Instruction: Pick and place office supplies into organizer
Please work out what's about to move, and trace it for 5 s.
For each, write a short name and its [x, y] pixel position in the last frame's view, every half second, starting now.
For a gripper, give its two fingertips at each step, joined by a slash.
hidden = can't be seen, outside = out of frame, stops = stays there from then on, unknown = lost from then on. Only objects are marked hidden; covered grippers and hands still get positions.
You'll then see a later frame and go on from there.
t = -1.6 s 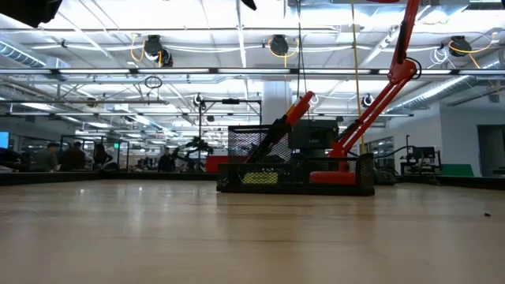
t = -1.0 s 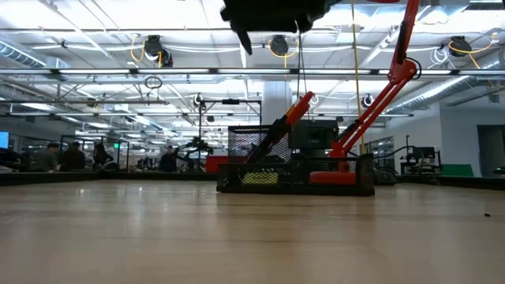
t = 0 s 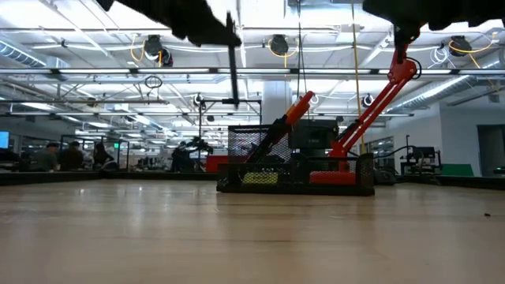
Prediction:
black pen: [233, 60] [246, 87] [259, 113] [263, 132] [252, 138] [245, 141] stops
robot's left gripper: [243, 39]/[243, 38] [265, 71]/[264, 71] [281, 120]/[281, 120] [281, 126]/[281, 126] [278, 99]/[278, 98] outside outside [148, 58]/[145, 56] [147, 70]/[145, 69] [146, 78]/[143, 75] [146, 81]/[142, 78]
robot's right gripper: [364, 6]/[364, 6] [385, 18]/[385, 18] [385, 21]/[385, 21] [385, 20]/[385, 20] [384, 21]/[384, 21] [384, 33]/[384, 33] [384, 41]/[384, 41] [372, 29]/[370, 30] outside outside outside

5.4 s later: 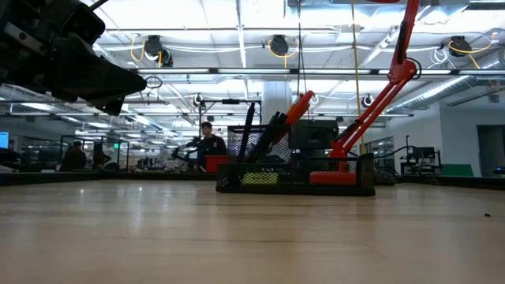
pink sticky note pad: hidden hidden hidden [492, 226] [469, 194] [418, 128] [356, 105] [329, 126] [329, 153] [334, 170] [331, 178]
robot's left gripper: [145, 83]/[142, 80] [144, 90]/[140, 87] [143, 94]/[139, 91] [143, 94]/[139, 91] [143, 94]/[139, 91] [141, 102]/[137, 99] stops
robot's right gripper: outside outside outside outside outside [432, 76]/[432, 76] [355, 73]/[355, 73] [330, 95]/[330, 95] [327, 135]/[327, 135] [327, 165]/[327, 165] [331, 178]/[329, 170]

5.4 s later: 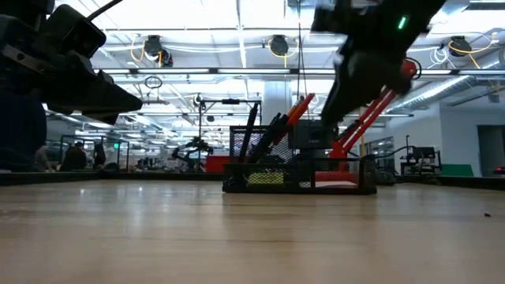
robot's left gripper: [142, 103]/[138, 101] [176, 119]/[176, 118] [212, 111]/[213, 111] [238, 142]/[239, 142] [248, 161]/[248, 161] [241, 136]/[241, 136] [199, 66]/[199, 66] [183, 58]/[183, 58] [181, 68]/[180, 68] [141, 83]/[141, 83] [131, 72]/[131, 72]
robot's right gripper: [326, 122]/[325, 116] [347, 110]/[347, 110] [358, 159]/[358, 159] [364, 177]/[364, 177] [373, 194]/[373, 194] [370, 189]/[370, 189] [370, 89]/[370, 89] [382, 99]/[382, 99] [385, 91]/[385, 91] [388, 82]/[388, 82] [396, 71]/[396, 71]

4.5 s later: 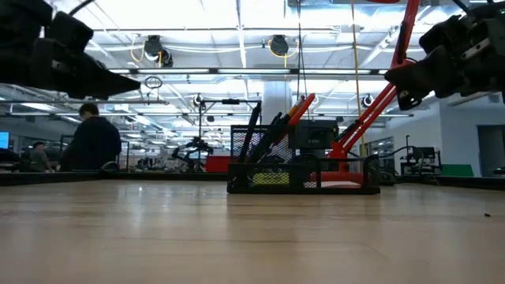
robot's left gripper: [141, 83]/[141, 83] [131, 72]/[131, 72] [128, 73]/[128, 73] [129, 55]/[129, 55] [132, 83]/[132, 83] [135, 85]/[134, 85] stops
robot's right gripper: [388, 82]/[388, 82] [396, 71]/[396, 71] [397, 76]/[397, 76] [398, 78]/[398, 78] stops

